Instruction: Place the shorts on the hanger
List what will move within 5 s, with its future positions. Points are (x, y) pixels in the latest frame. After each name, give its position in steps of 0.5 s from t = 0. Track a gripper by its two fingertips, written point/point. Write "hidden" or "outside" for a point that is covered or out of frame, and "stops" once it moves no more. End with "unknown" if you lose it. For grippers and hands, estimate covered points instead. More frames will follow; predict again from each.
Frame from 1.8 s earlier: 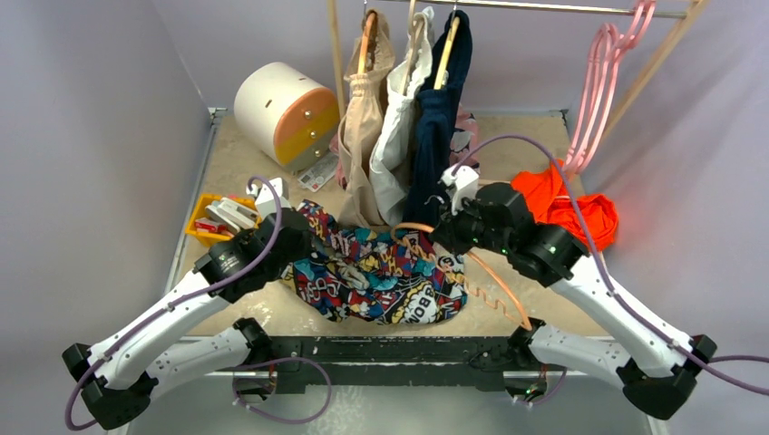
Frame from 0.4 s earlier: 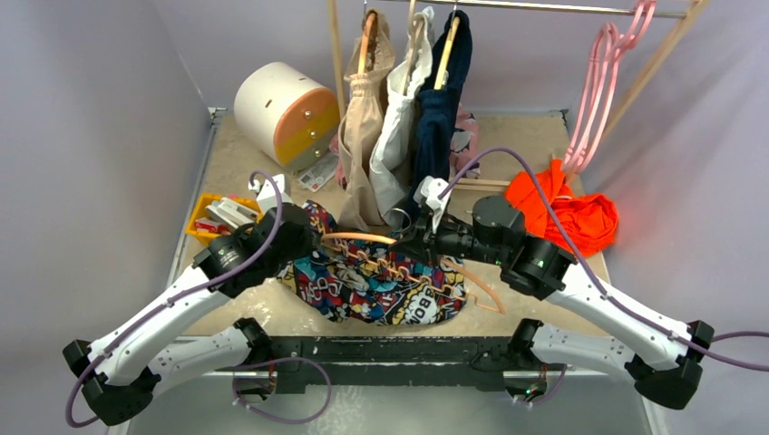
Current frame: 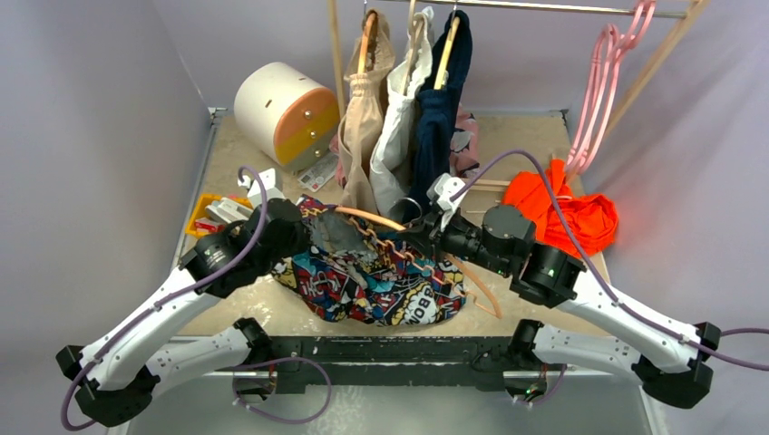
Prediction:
colorful comic-print shorts: (363, 269) (361, 268) (361, 268) (344, 267) (336, 267) (342, 262) (343, 256) (337, 258) (336, 253) (338, 245) (339, 244)
peach plastic hanger: (406, 248) (392, 257) (374, 251) (373, 260) (371, 262) (365, 252) (363, 245) (362, 244) (368, 240) (378, 237) (383, 237)
robot's left gripper: (308, 231)/(309, 230) (313, 227)/(314, 227) (323, 218)/(324, 218) (304, 205)/(305, 205) (322, 209)/(324, 208) (333, 215)/(334, 215) (342, 208)/(344, 208) (335, 204)/(353, 205) (303, 193)/(327, 194) (283, 204)/(306, 204) (304, 214)/(329, 218)
robot's right gripper: (398, 231)/(399, 229) (378, 242)/(379, 240) (353, 231)/(354, 229) (348, 239)/(349, 237) (354, 247)/(355, 244) (348, 233)/(349, 230) (346, 225)/(347, 223) (350, 229)/(351, 227) (361, 225)/(363, 223) (381, 222)/(382, 220) (382, 222)/(383, 219)

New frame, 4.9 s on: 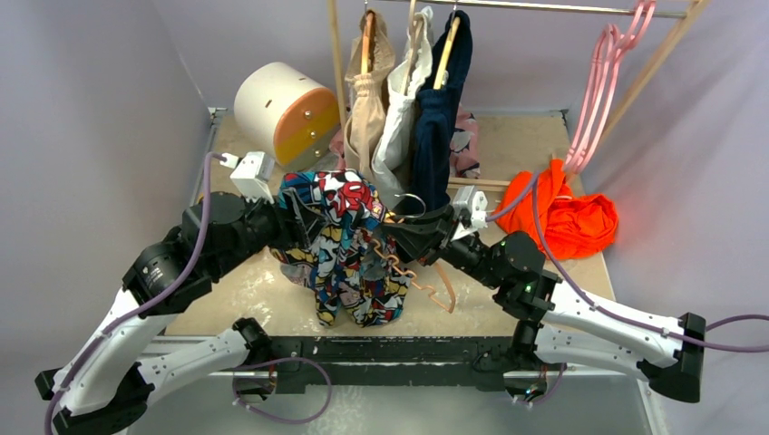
colorful comic-print shorts: (339, 244) (339, 243) (339, 242) (332, 241) (325, 240) (324, 240) (328, 249) (335, 262) (341, 274) (342, 278) (342, 281)
peach plastic hanger: (382, 237) (386, 239) (391, 241) (395, 247) (397, 255) (405, 256) (409, 258) (406, 262) (404, 266) stops
robot's left gripper: (304, 215)/(328, 218) (310, 211)/(321, 213) (289, 202)/(291, 202) (254, 186)/(256, 186) (243, 161)/(245, 161) (223, 156)/(225, 155) (245, 161)/(259, 161) (199, 166)/(231, 166) (326, 194)/(343, 225) (343, 213)/(352, 248) (354, 226)/(360, 259)
robot's right gripper: (382, 222)/(384, 219) (379, 224)/(380, 222) (386, 225)/(387, 223) (395, 230)/(396, 227) (389, 243)/(390, 241) (407, 244)/(408, 241) (405, 246)/(406, 243) (405, 244)/(406, 242) (400, 251)/(400, 249) stops

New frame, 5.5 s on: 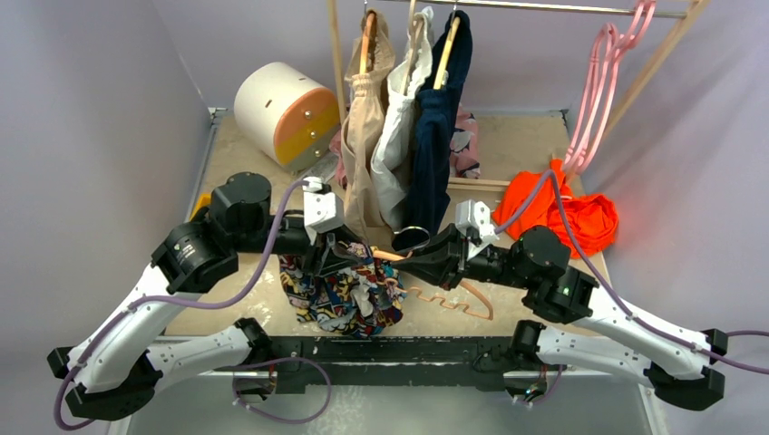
colorful comic-print shorts: (341, 284) (340, 281) (339, 281) (338, 274) (335, 262) (329, 253) stops
peach plastic hanger: (399, 273) (393, 268) (389, 268) (386, 256) (377, 238) (364, 225) (354, 224) (348, 222) stops
robot's left gripper: (363, 244)/(365, 261) (374, 240)/(376, 259) (373, 232)/(376, 262) (321, 206)/(334, 242) (323, 202)/(340, 216) (313, 203)/(335, 214) (309, 203)/(336, 217) (304, 196)/(336, 208) (316, 199)/(327, 203) (324, 202)/(327, 204) (298, 194)/(330, 205)
robot's right gripper: (391, 261)/(392, 258) (384, 258)/(385, 255) (380, 258)/(381, 255) (385, 241)/(385, 238) (372, 220)/(373, 217) (364, 205)/(366, 203) (350, 203)/(352, 202) (344, 201)/(346, 199) stops

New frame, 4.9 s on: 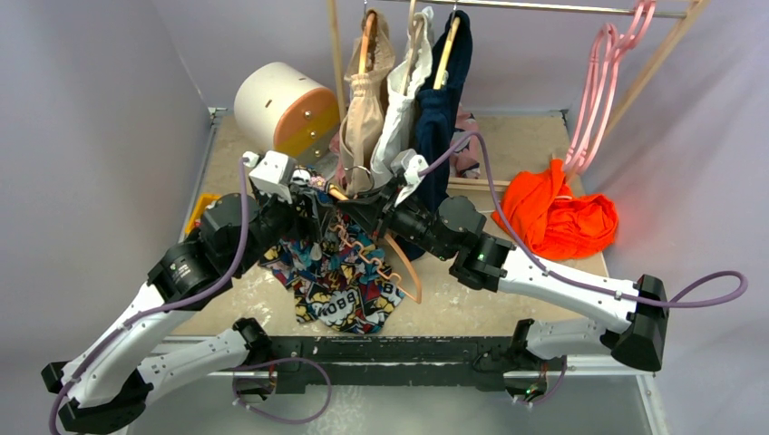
colorful comic-print shorts: (326, 254) (324, 251) (323, 247) (321, 246) (321, 247) (320, 245) (319, 242) (319, 239) (320, 236) stops
robot's left gripper: (303, 196)/(333, 206) (291, 191)/(326, 201) (286, 198)/(323, 208) (283, 197)/(321, 206) (284, 196)/(314, 202) (307, 200)/(308, 200) (316, 203)/(318, 203) (333, 211)/(335, 212) (342, 224)/(343, 225) (339, 234)/(340, 235) (351, 226)/(352, 227)
robot's right gripper: (339, 201)/(341, 199) (340, 197)/(342, 196) (339, 191)/(341, 190) (334, 191)/(335, 189) (331, 192)/(332, 191) (331, 190)/(333, 189) (334, 188)/(335, 186) (334, 187)/(336, 186) (334, 187)/(336, 185) (348, 180)/(350, 179) (346, 183)/(347, 181)

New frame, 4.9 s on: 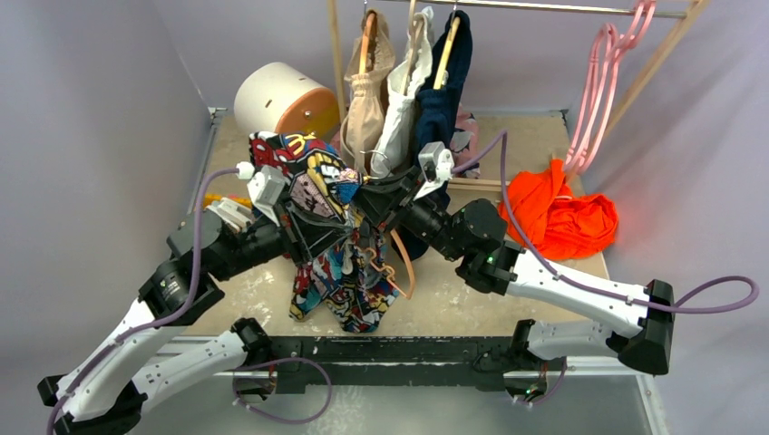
colorful comic-print shorts: (322, 230) (318, 232) (327, 238) (343, 256) (356, 272) (358, 284) (357, 291) (358, 294) (355, 299) stops
peach plastic hanger: (345, 208) (342, 208) (354, 216) (376, 240) (393, 261) (395, 275) (393, 280) stops
robot's left gripper: (351, 226)/(352, 228) (352, 234)/(352, 236) (328, 228)/(342, 251) (257, 200)/(275, 241) (351, 200)/(365, 237) (361, 221)/(368, 262) (372, 243)/(374, 284) (368, 257)/(370, 283) (369, 276)/(369, 282) (368, 275)/(368, 281) (367, 265)/(368, 277)
robot's right gripper: (346, 183)/(348, 181) (345, 184)/(346, 183) (352, 190)/(354, 188) (380, 207)/(382, 205) (393, 247)/(394, 244) (392, 261)/(392, 258) (386, 268)/(386, 265) (381, 272)/(381, 270) stops

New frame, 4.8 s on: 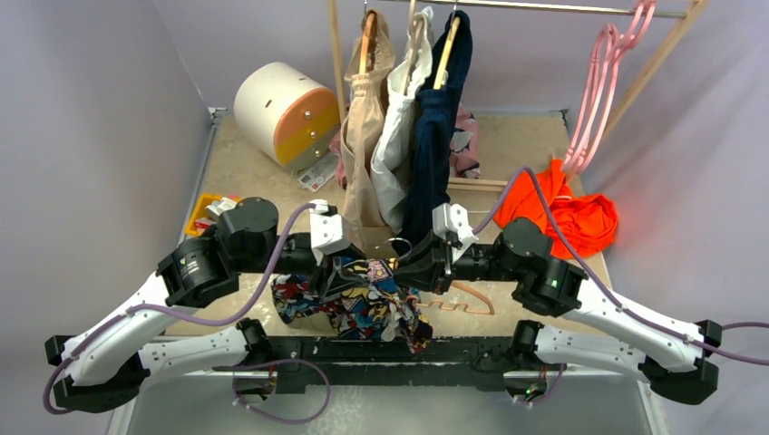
colorful comic-print shorts: (352, 299) (352, 300) (346, 299) (346, 298) (343, 296) (342, 295) (343, 296) (345, 298) (343, 294) (341, 288) (341, 287)
peach plastic hanger: (393, 282) (392, 282) (385, 272) (376, 264) (374, 268) (375, 271) (378, 274) (381, 277) (382, 275) stops
robot's left gripper: (367, 259)/(369, 281) (368, 276)/(368, 282) (360, 268)/(361, 274) (358, 263)/(359, 269) (351, 265)/(352, 271) (351, 268)/(352, 274) (353, 271)/(353, 277) (357, 258)/(360, 283) (349, 243)/(356, 279) (330, 224)/(338, 267) (370, 231)/(376, 270)
robot's right gripper: (381, 274)/(381, 271) (383, 279)/(383, 270) (394, 280)/(394, 259) (383, 257)/(388, 235) (387, 252)/(394, 227) (363, 257)/(364, 253) (367, 257)/(367, 254) (366, 258)/(366, 257) (378, 250)/(378, 250) stops

